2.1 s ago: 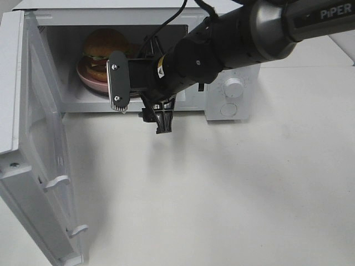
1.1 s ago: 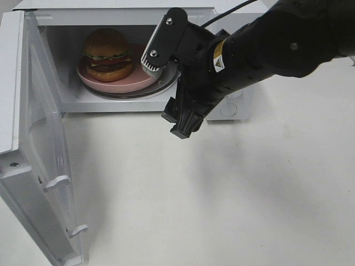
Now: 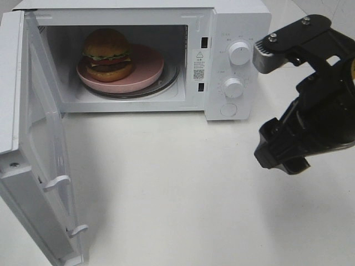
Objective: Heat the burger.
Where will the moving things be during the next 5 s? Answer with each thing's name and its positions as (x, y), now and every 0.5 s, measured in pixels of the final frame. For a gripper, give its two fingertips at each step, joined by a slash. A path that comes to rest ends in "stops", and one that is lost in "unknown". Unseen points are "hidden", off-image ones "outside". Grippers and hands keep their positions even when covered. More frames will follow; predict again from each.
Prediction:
right gripper: (259, 157)/(286, 125) (308, 175)/(336, 143) outside outside outside outside outside outside outside outside outside

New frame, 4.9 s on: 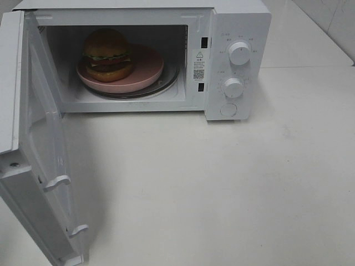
white microwave door: (34, 139) (34, 139) (34, 139) (34, 139) (34, 139) (59, 130) (100, 102) (114, 79) (116, 72) (117, 69) (118, 68)
left gripper: outside outside outside outside outside (29, 96)/(30, 99) (84, 87)/(86, 90) (132, 66)/(135, 69) (157, 51)/(160, 53) (177, 42)/(180, 44) (195, 42)/(199, 43)

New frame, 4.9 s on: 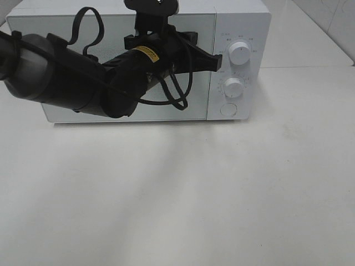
left gripper: (194, 37)/(197, 38) (207, 75)/(211, 75) (220, 114)/(224, 112) (211, 157)/(215, 155) (130, 137)/(134, 134) outside outside outside outside outside outside

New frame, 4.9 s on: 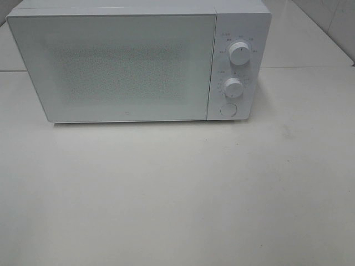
right gripper: outside outside outside outside (307, 50)/(310, 45) (310, 73)/(313, 70) (266, 93)/(270, 92) (231, 93)/(235, 92) (224, 93)/(238, 92) (217, 94)/(241, 93) (210, 88)/(253, 88)

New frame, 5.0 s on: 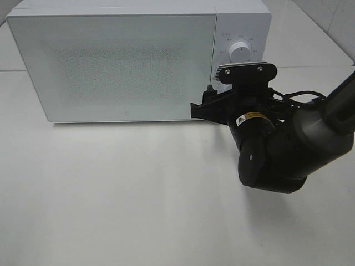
right gripper: (210, 88)/(253, 88) (213, 84)/(254, 84) (211, 86)/(251, 86) (218, 86)/(247, 86) (222, 86)/(243, 86) (223, 84)/(243, 90) (228, 79)/(237, 95) (231, 77)/(232, 97) (233, 77)/(231, 97) (233, 77)/(231, 97) (228, 75)/(228, 105)

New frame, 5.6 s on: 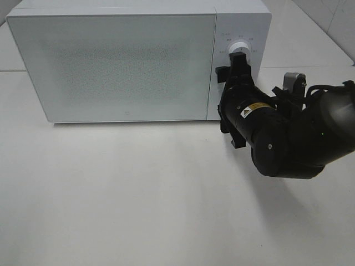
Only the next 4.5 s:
right gripper: (220, 71)/(225, 116) (218, 88)/(238, 127) (217, 134)/(243, 139) (216, 180)/(247, 151) outside outside outside outside outside outside

